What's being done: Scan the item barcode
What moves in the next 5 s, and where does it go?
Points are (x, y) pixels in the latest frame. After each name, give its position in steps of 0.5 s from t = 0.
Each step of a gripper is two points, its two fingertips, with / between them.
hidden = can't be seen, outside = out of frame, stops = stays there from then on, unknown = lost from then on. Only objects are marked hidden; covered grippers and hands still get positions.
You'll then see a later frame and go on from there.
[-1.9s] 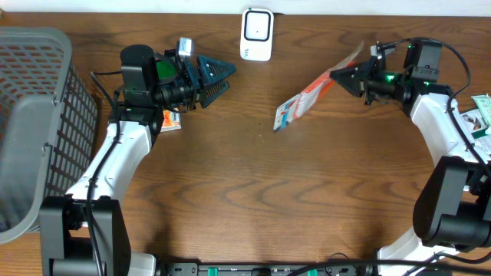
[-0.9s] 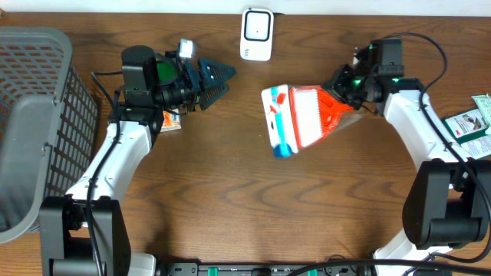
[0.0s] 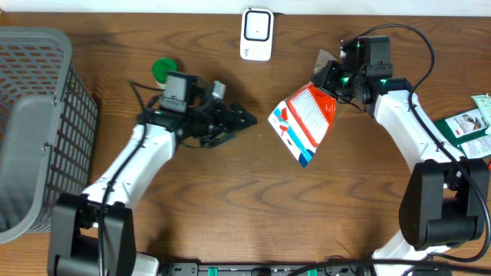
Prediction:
packaged red dustpan and brush set: (310, 113) (309, 113) (310, 114) (310, 116) (312, 119) (296, 118) (283, 108) (284, 99) stops
robot's left gripper: (240, 133)/(259, 121) (258, 137)/(283, 125) (264, 130)/(291, 118) (283, 130)/(288, 128) (285, 130)/(286, 129) (264, 118)/(265, 118) (255, 97)/(256, 96) (262, 88)/(262, 88) (262, 88)/(262, 87) (261, 93)/(261, 92) (263, 98)/(264, 98)
robot's right gripper: (313, 78)/(313, 78) (308, 78)/(308, 78) (305, 77)/(305, 77) (310, 76)/(310, 76) (307, 74)/(311, 78) (312, 90)/(326, 100) (318, 107)/(333, 119) (307, 123)/(319, 137) (300, 115)/(310, 130) (297, 99)/(308, 114) (300, 91)/(308, 107)

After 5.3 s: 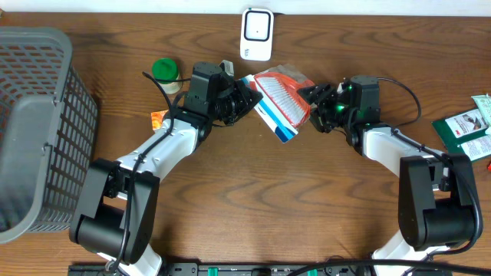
packaged red dustpan and brush set: (282, 99) (279, 96) (277, 92) (279, 84) (281, 80) (288, 74) (297, 66) (299, 55) (291, 40) (286, 27) (295, 23)
robot's left gripper: (263, 99)/(263, 98) (263, 99)/(264, 99) (263, 101)/(264, 100) (262, 105)/(263, 104) (263, 107)/(263, 106) (256, 115)/(270, 105) (245, 136)/(263, 125) (229, 149)/(251, 140) (225, 147)/(248, 140) (223, 147)/(247, 140) (220, 146)/(245, 140)
robot's right gripper: (299, 91)/(305, 110) (286, 109)/(294, 129) (281, 89)/(290, 106) (288, 88)/(291, 97) (292, 91)/(292, 93) (301, 76)/(301, 77) (312, 71)/(312, 73) (308, 58)/(309, 59) (309, 35)/(310, 36) (304, 23)/(305, 25) (318, 21)/(319, 23)

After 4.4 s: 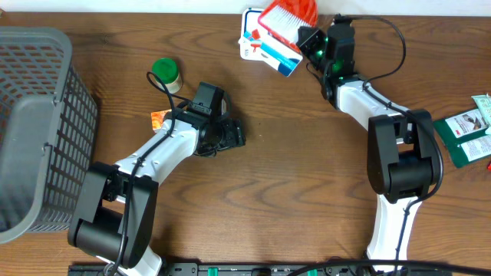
packaged red dustpan and brush set: (285, 28) (293, 24) (302, 20) (302, 35) (336, 58) (415, 73) (475, 90) (487, 99) (482, 96) (459, 76) (408, 32)
robot's left gripper: (224, 147)/(248, 140) (221, 146)/(245, 140) (220, 146)/(244, 140) (219, 146)/(244, 140) (221, 142)/(245, 136) (221, 142)/(245, 136) (222, 138)/(246, 132) stops
robot's right gripper: (303, 27)/(304, 28) (317, 21)/(318, 23) (317, 21)/(318, 23) (312, 35)/(313, 37) (354, 59)/(356, 61) (432, 75)/(434, 76) outside outside outside outside (434, 26)/(434, 27)

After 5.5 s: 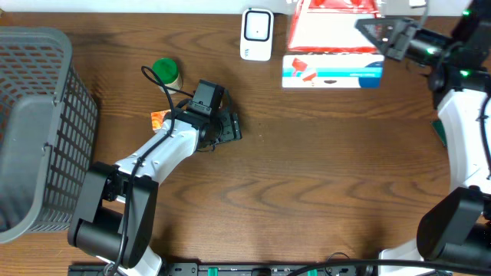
packaged red dustpan and brush set: (334, 32) (329, 33) (321, 43) (308, 50) (296, 54) (284, 57) (272, 61) (272, 59) (277, 56) (289, 54) (292, 54)
robot's left gripper: (217, 136)/(242, 130) (251, 102)/(270, 94) (237, 66)/(259, 62) (240, 58)/(261, 61) (245, 50)/(262, 59) (253, 55)/(267, 63) (260, 56)/(271, 62) (262, 59)/(265, 60) (263, 60)/(267, 62) (265, 60)/(272, 64) (265, 60)/(272, 64)
robot's right gripper: (355, 23)/(356, 23) (353, 26)/(354, 27) (348, 38)/(349, 38) (329, 44)/(330, 44) (316, 49)/(317, 49) (304, 49)/(305, 49) (290, 55)/(291, 55) (289, 55)/(290, 55) (291, 55)/(292, 55) (309, 50)/(309, 51) (312, 50)/(312, 50)

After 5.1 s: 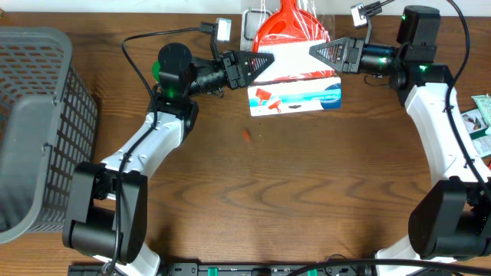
packaged red dustpan and brush set: (292, 54) (295, 59) (306, 63) (306, 64) (288, 71) (282, 74) (282, 74) (282, 74) (283, 72) (281, 69) (273, 65)
small red plastic fragment: (246, 136) (257, 184) stops
robot's left gripper: (265, 60)/(272, 64) (264, 60)/(271, 64) (253, 57)/(259, 58) (253, 57)/(259, 58) (253, 57)/(259, 58) (256, 60)/(259, 61) (263, 63)/(265, 64) (263, 64)/(264, 64) (265, 65)/(266, 65) (256, 58)/(258, 59) (256, 57)/(257, 57)
robot's right gripper: (312, 50)/(313, 50) (312, 56)/(313, 56) (329, 60)/(329, 60) (329, 60)/(329, 60) (314, 64)/(315, 65) (301, 69)/(302, 69) (301, 69)/(302, 69) (302, 69)/(302, 69) (301, 68)/(306, 69) (326, 87)/(341, 91) (336, 93)/(352, 97)

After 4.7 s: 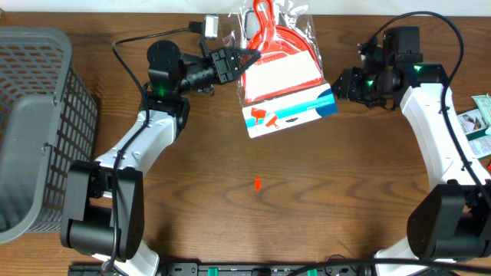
packaged red dustpan and brush set: (280, 68) (268, 63) (258, 57) (251, 49) (245, 42) (241, 39) (238, 35) (239, 32) (241, 32) (251, 33) (262, 42)
robot's left gripper: (257, 59)/(258, 60) (250, 58)/(251, 57) (234, 49)/(236, 49) (229, 50)/(231, 49) (221, 38)/(223, 36) (218, 37)/(221, 35) (215, 32)/(218, 30) (215, 30)/(218, 27) (216, 34)/(218, 31) (225, 31)/(227, 29) (239, 38)/(240, 37)
robot's right gripper: (334, 87)/(350, 91) (335, 93)/(353, 97) (335, 93)/(353, 97) (335, 92)/(353, 97) (335, 91)/(353, 95) (335, 87)/(353, 91) (335, 86)/(353, 91) (335, 86)/(353, 91) (335, 85)/(353, 90) (336, 84)/(353, 88) (329, 79)/(343, 83)

